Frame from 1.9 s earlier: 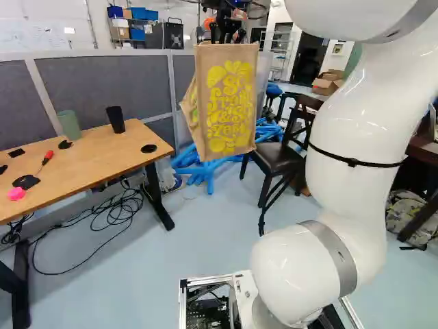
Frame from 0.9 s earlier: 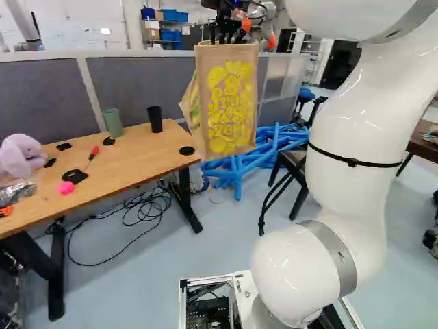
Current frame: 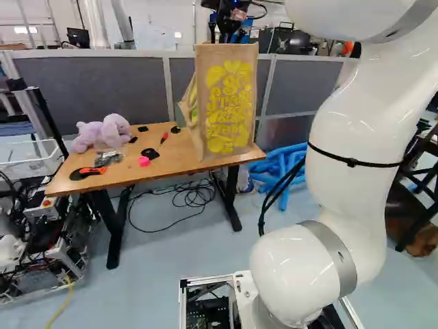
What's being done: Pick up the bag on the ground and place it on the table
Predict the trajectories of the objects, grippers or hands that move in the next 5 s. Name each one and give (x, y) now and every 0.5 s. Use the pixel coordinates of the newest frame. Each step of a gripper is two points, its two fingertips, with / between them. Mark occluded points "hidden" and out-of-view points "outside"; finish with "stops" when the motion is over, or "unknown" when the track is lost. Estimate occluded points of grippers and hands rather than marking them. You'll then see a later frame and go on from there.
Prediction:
burlap tote bag with yellow lemon print: (222, 101) (222, 101) (222, 101) (222, 101) (222, 101) (222, 101) (222, 101) (211, 97) (201, 94) (202, 92) (212, 96)

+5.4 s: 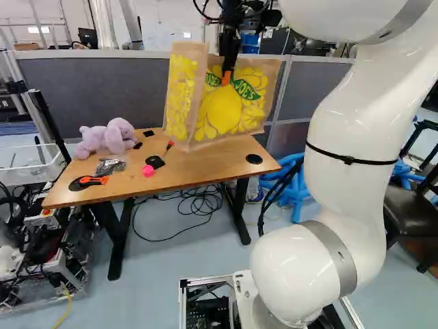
burlap tote bag with yellow lemon print: (219, 98) (228, 106) (233, 114) (232, 122) (232, 130) (231, 137) stops
robot's right gripper: (223, 84)/(223, 85) (224, 93)/(224, 94) (225, 103)/(225, 103) (224, 112)/(224, 112) (223, 119)/(223, 119) (222, 126)/(222, 126) (222, 130)/(222, 131) (222, 130)/(222, 131) (222, 125)/(222, 130) (222, 121)/(222, 127) (223, 113)/(222, 120)

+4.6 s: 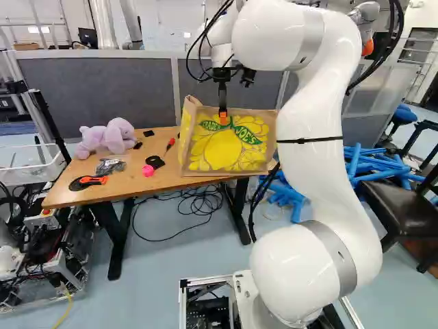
burlap tote bag with yellow lemon print: (231, 138) (231, 138) (231, 138) (231, 138) (231, 138) (231, 138) (228, 134) (224, 126) (222, 120) stops
robot's right gripper: (222, 119)/(222, 126) (223, 111)/(223, 118) (228, 102)/(228, 110) (236, 94)/(237, 101) (238, 84)/(239, 93) (239, 75)/(240, 84) stops

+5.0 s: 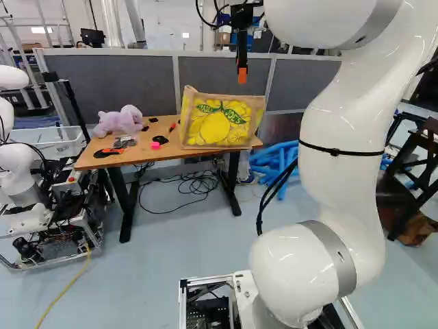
robot's right gripper: (239, 74)/(240, 84) (238, 75)/(240, 85) (236, 78)/(240, 90) (232, 83)/(240, 97) (228, 89)/(240, 106) (223, 97)/(240, 116) (220, 107)/(241, 125) (219, 117)/(243, 133) (220, 127)/(246, 138) (222, 136)/(250, 142) (224, 142)/(253, 144)

